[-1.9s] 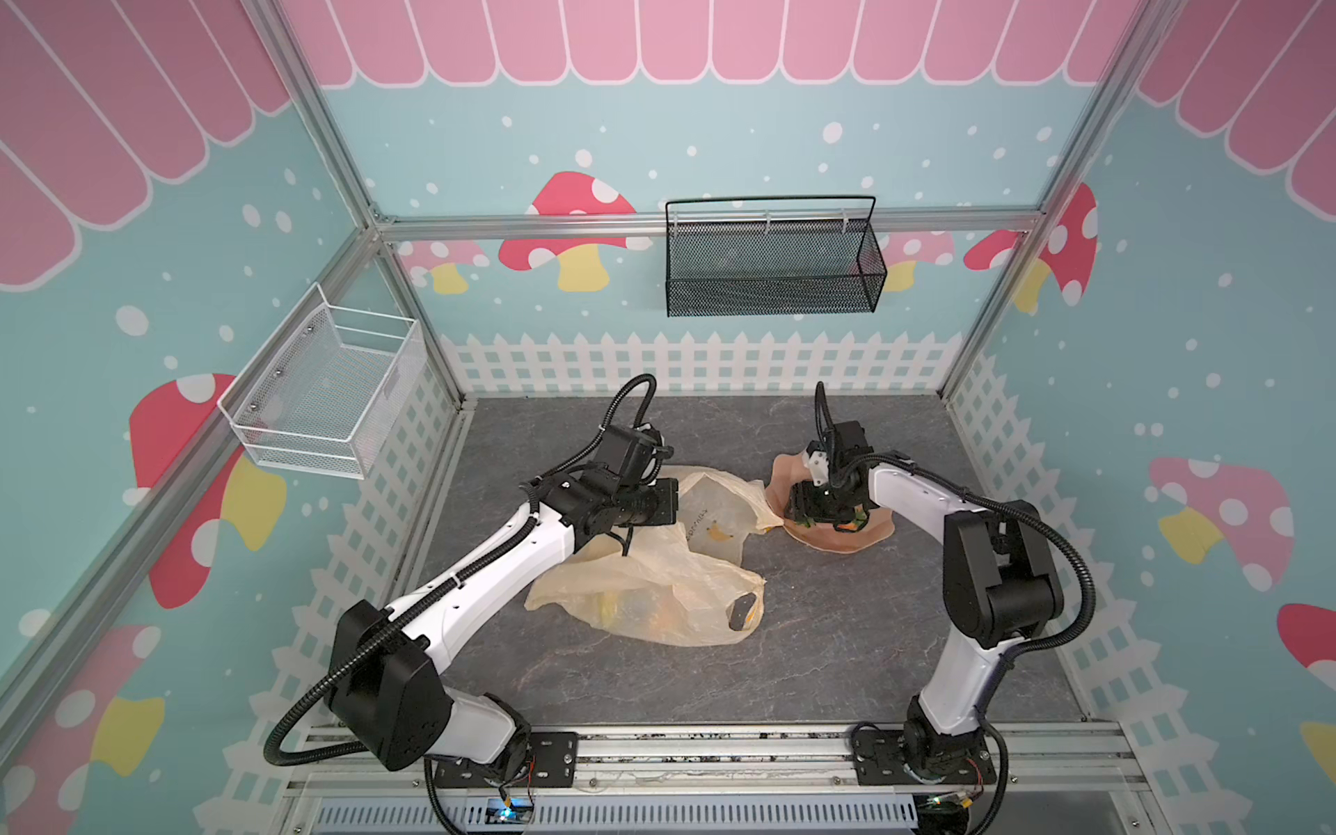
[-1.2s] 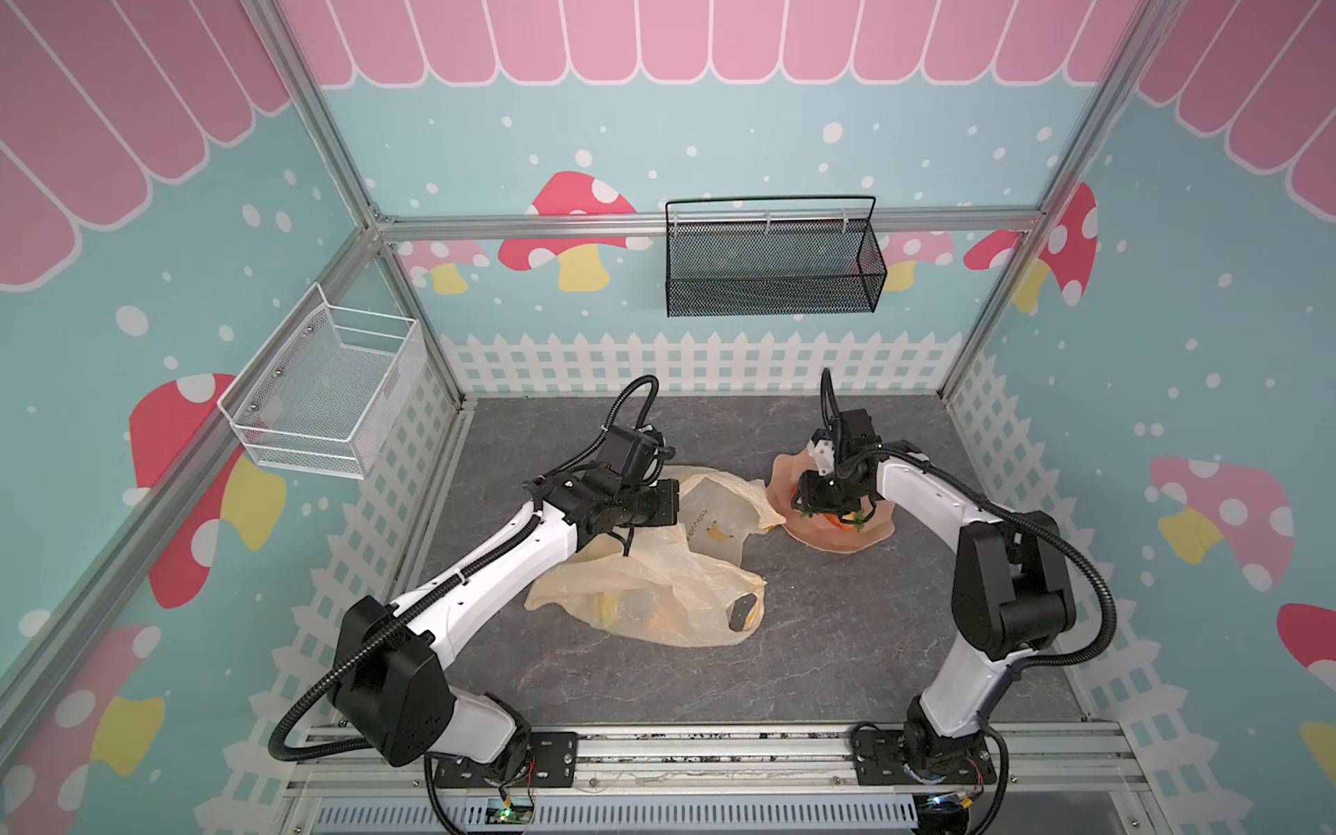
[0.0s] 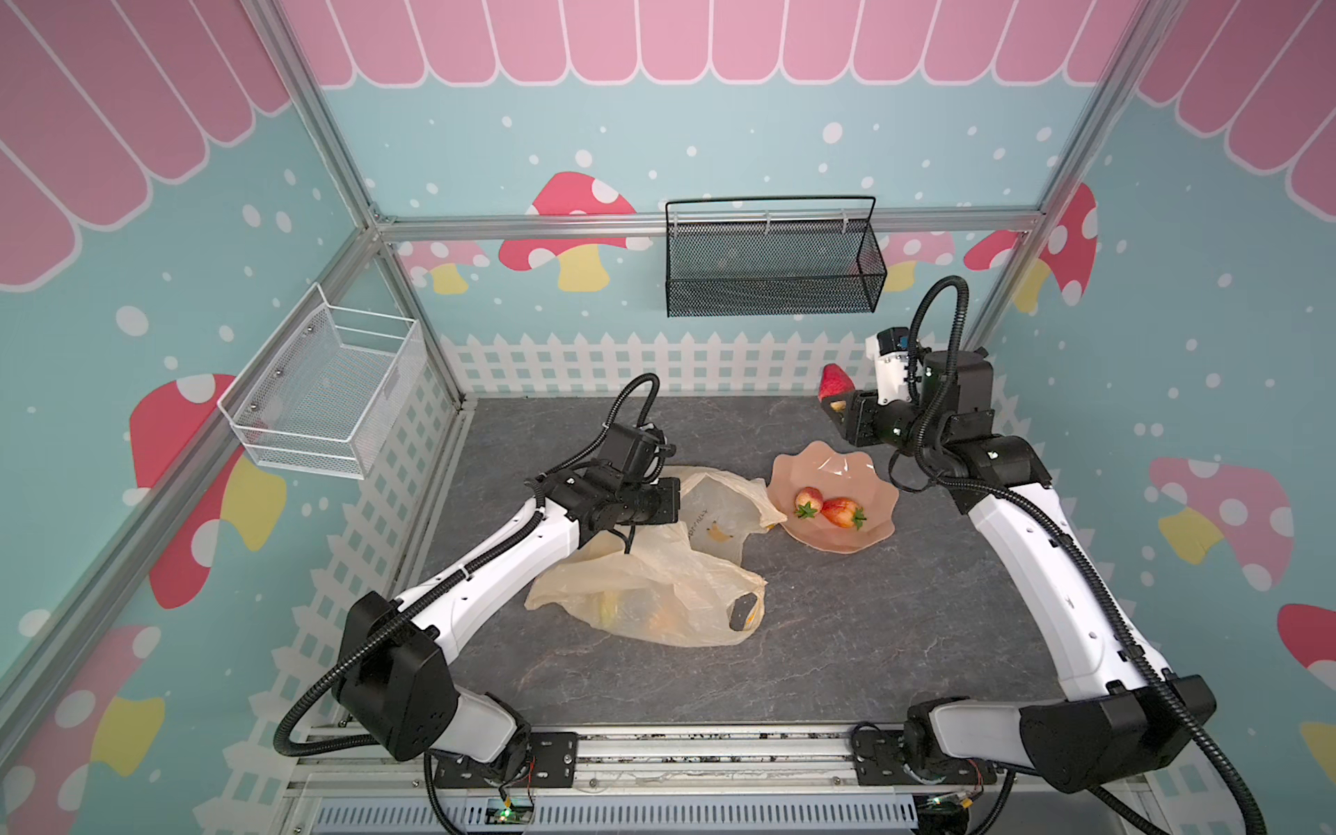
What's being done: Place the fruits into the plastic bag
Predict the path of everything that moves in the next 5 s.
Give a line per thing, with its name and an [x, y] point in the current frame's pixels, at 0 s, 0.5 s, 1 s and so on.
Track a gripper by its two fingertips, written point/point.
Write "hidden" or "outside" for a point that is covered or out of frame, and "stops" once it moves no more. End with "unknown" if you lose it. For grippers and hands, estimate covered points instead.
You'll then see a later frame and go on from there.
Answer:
red strawberry: [837, 390] [797, 424] [752, 494] [720, 545] [712, 549] hidden hidden hidden hidden hidden hidden
robot's right gripper: [826, 401]/[846, 399] [783, 430]/[797, 426] [736, 527]/[747, 523] [719, 552]/[731, 548] [693, 569]/[706, 565] [661, 563]/[673, 559] [637, 547]/[659, 545] [649, 543]/[677, 541] [664, 550]/[694, 549] [683, 544]/[719, 539] [730, 529]/[774, 525]

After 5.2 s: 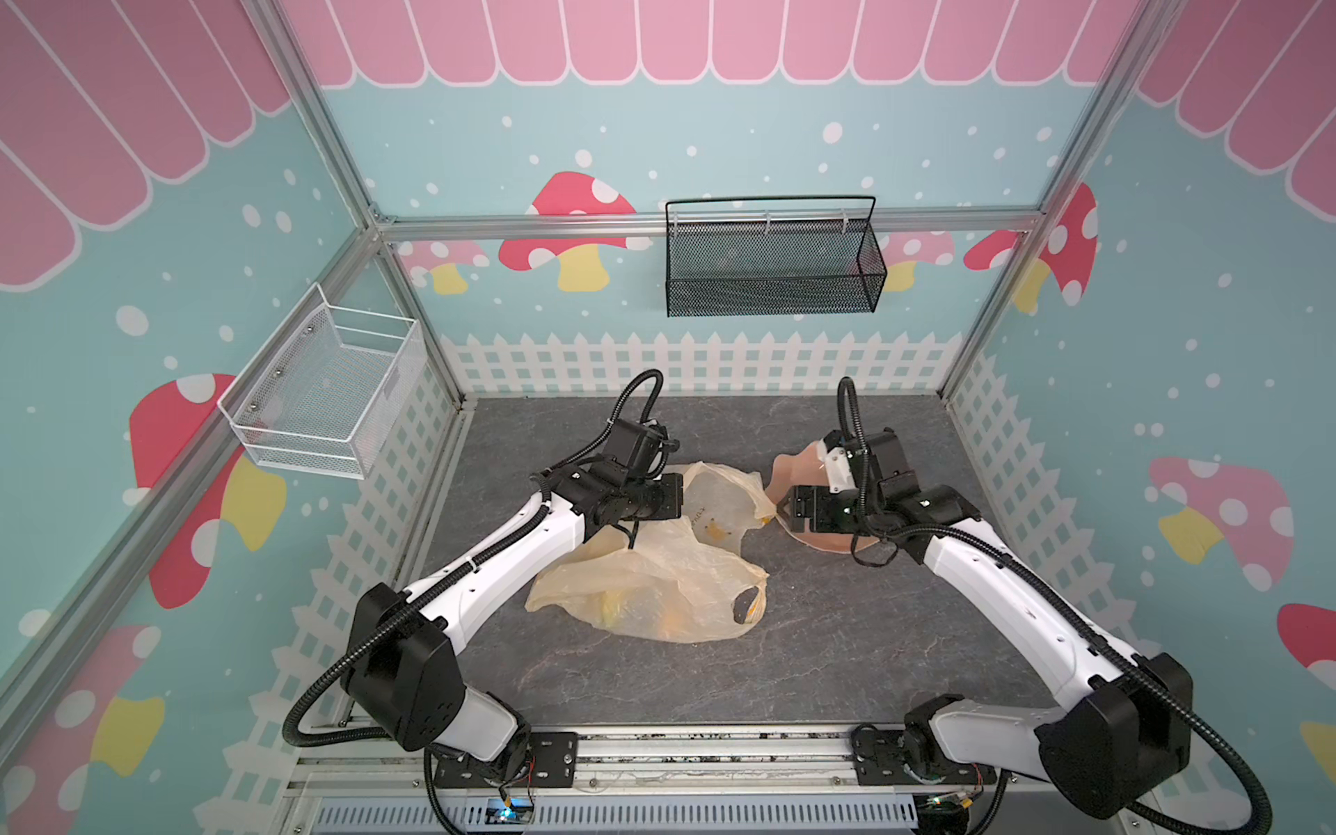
red-yellow strawberry: hidden [808, 503] [808, 503] [808, 503] [811, 490] [827, 427] [838, 381] [801, 405] [781, 447] hidden hidden
robot's right gripper: [779, 508]/[825, 510] [801, 498]/[843, 499] [791, 502]/[827, 504] [791, 503]/[822, 505] [796, 504]/[821, 505] [804, 457]/[828, 457] [827, 383]/[854, 383] [786, 406]/[804, 400] [758, 469]/[771, 462] [703, 547]/[716, 539] [670, 562]/[683, 555]

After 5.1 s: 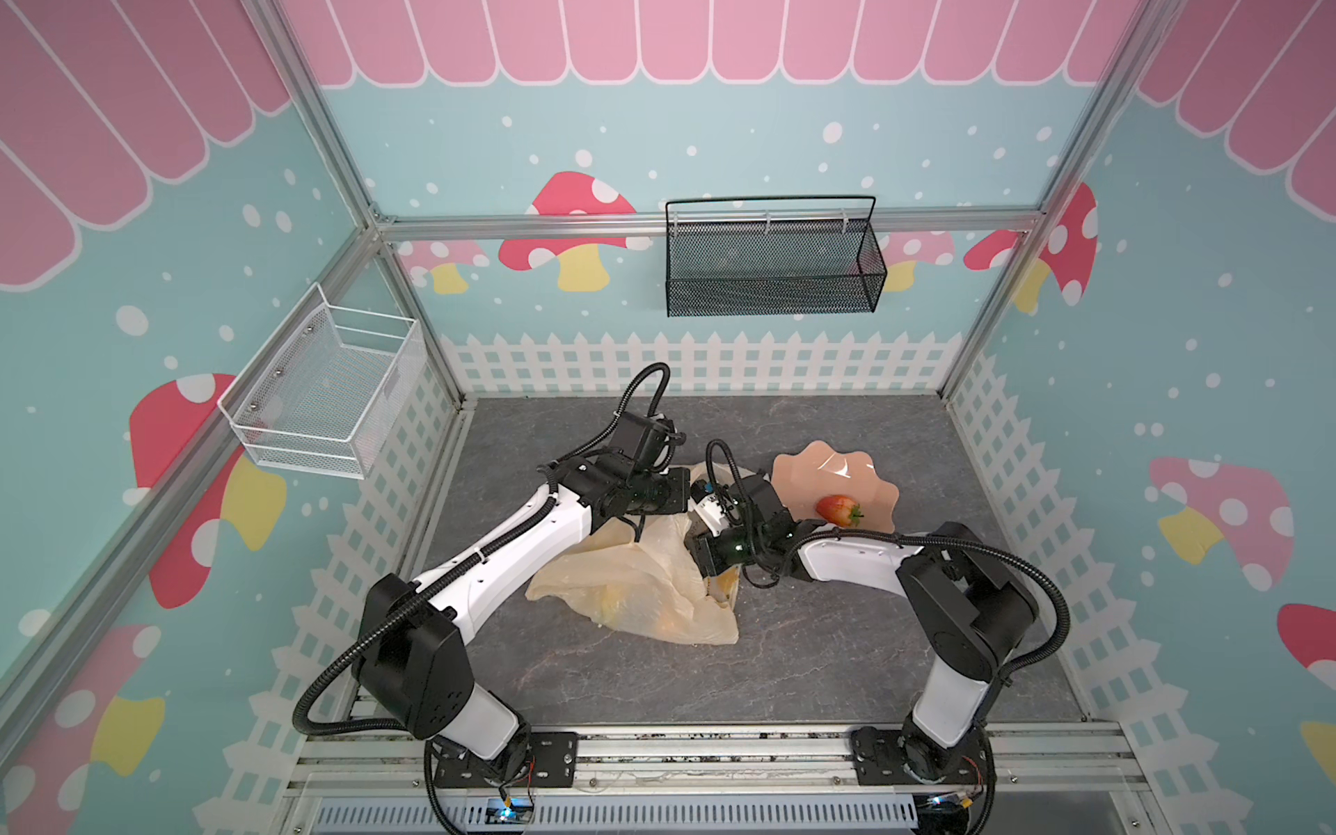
robot's right gripper: [666, 562]/[679, 555] [651, 551]/[664, 546] [638, 551]/[660, 546] [650, 556]/[675, 553] [665, 556]/[691, 551] [685, 543]/[716, 533] [700, 512]/[739, 504] [702, 485]/[744, 484] [733, 436]/[780, 435] [799, 468]/[852, 469] [827, 522]/[879, 512]

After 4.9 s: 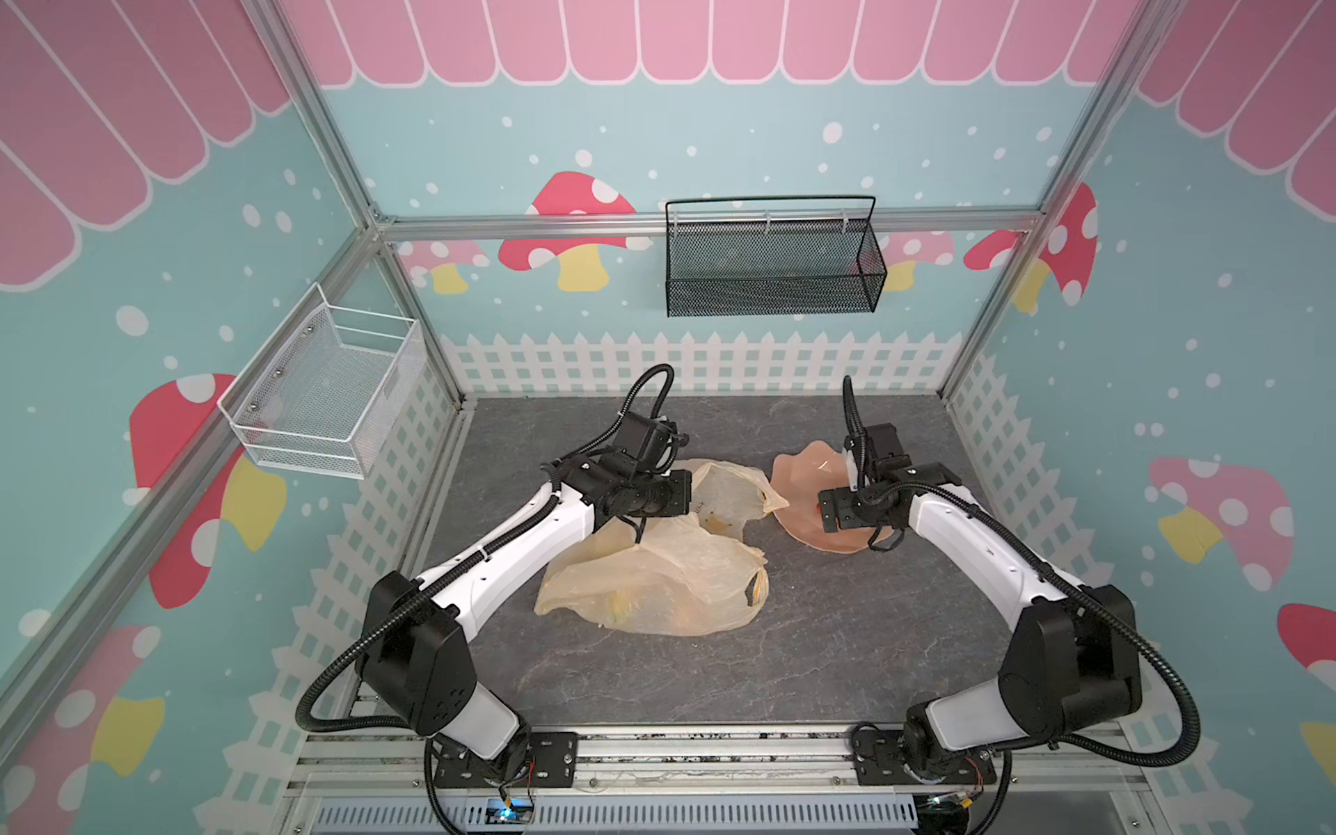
red-orange strawberry: hidden hidden hidden hidden hidden [881, 384] [852, 406] [807, 432] [751, 492] [710, 520] hidden
robot's right gripper: [827, 515]/[880, 509] [827, 535]/[872, 521] [823, 523]/[863, 510] [826, 515]/[855, 507] [829, 474]/[856, 469] [865, 390]/[898, 388] [840, 411]/[869, 408] [792, 434]/[810, 431] [731, 501]/[745, 498] [692, 534]/[707, 532] [670, 552]/[685, 549]

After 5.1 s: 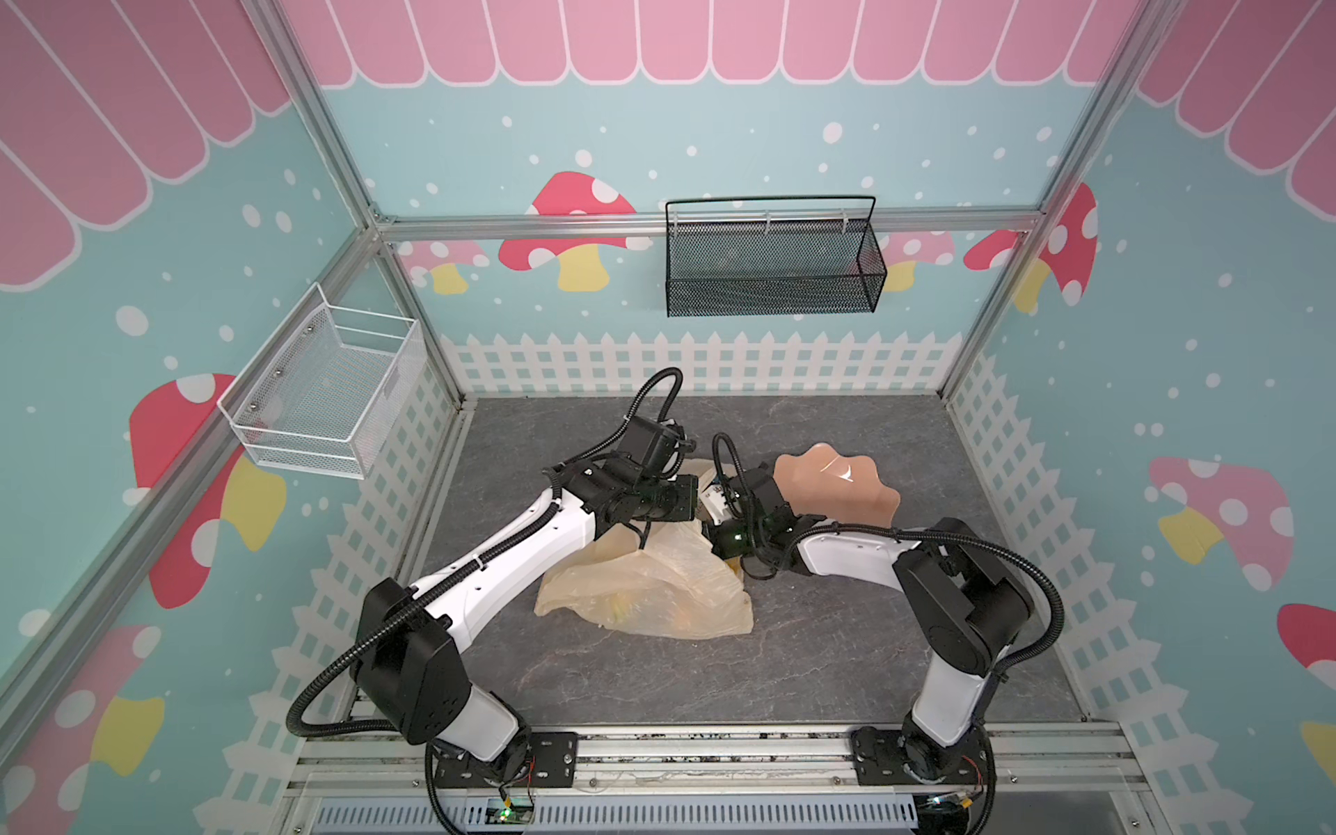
robot's left gripper: [694, 502]/[695, 502] [694, 502]/[695, 502] [693, 502]/[693, 502] [682, 502]/[682, 502] [673, 503]/[674, 503] [673, 504]/[674, 504] [673, 504]/[674, 503] [675, 504]/[675, 504] [677, 506]/[678, 506] [678, 506]/[678, 506] [661, 495]/[689, 495]
robot's right gripper: [666, 548]/[680, 545] [651, 545]/[664, 546] [633, 541]/[652, 545] [637, 545]/[657, 548] [655, 551]/[680, 548] [679, 529]/[713, 516] [720, 518]/[760, 506] [749, 512]/[789, 499] [749, 523]/[784, 510] [762, 511]/[768, 508] [756, 512]/[757, 511]

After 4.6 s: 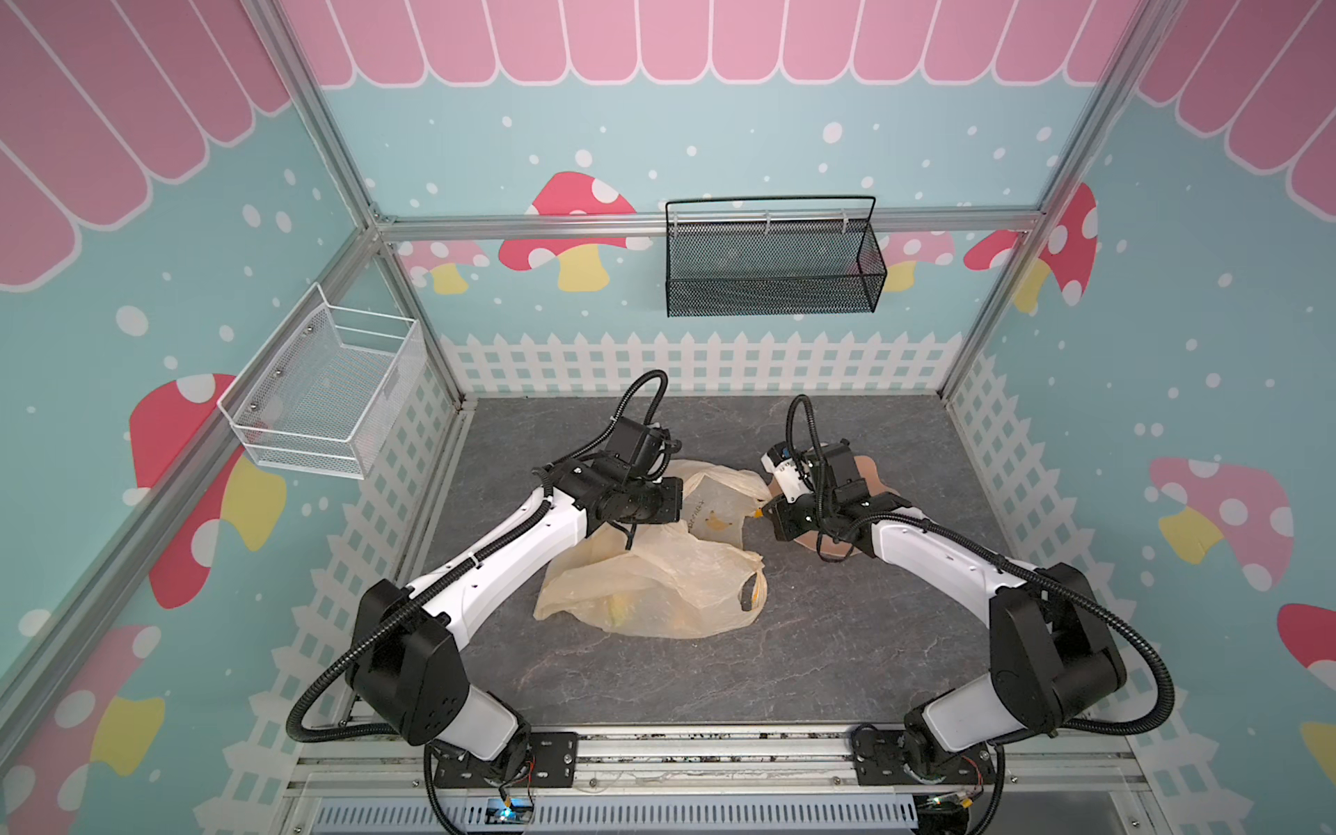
beige plastic bag: [660, 555] [657, 557] [654, 556] [651, 552] [651, 549] [651, 549] [651, 549] [651, 547] [679, 533] [701, 522] [698, 525]
orange fruit: hidden hidden [699, 562] hidden [702, 569] [704, 574] [704, 574] hidden hidden [713, 540] [701, 534]
robot's left gripper: [677, 506]/[678, 506] [654, 491]/[689, 490] [685, 545]/[730, 535] [732, 629]/[774, 602] [740, 637]/[766, 596] [739, 633]/[763, 594] [719, 613]/[729, 596] [714, 577]/[714, 577] [687, 491]/[688, 490] [617, 473]/[617, 473] [612, 468]/[612, 467]
robot's right gripper: [764, 511]/[765, 510] [750, 516]/[751, 515] [748, 544]/[749, 543] [751, 552]/[752, 551] [758, 549]/[759, 549] [762, 552]/[763, 551] [761, 555]/[762, 554] [762, 553]/[763, 553] [770, 464]/[771, 463] [784, 425]/[785, 425] [786, 430]/[788, 430]

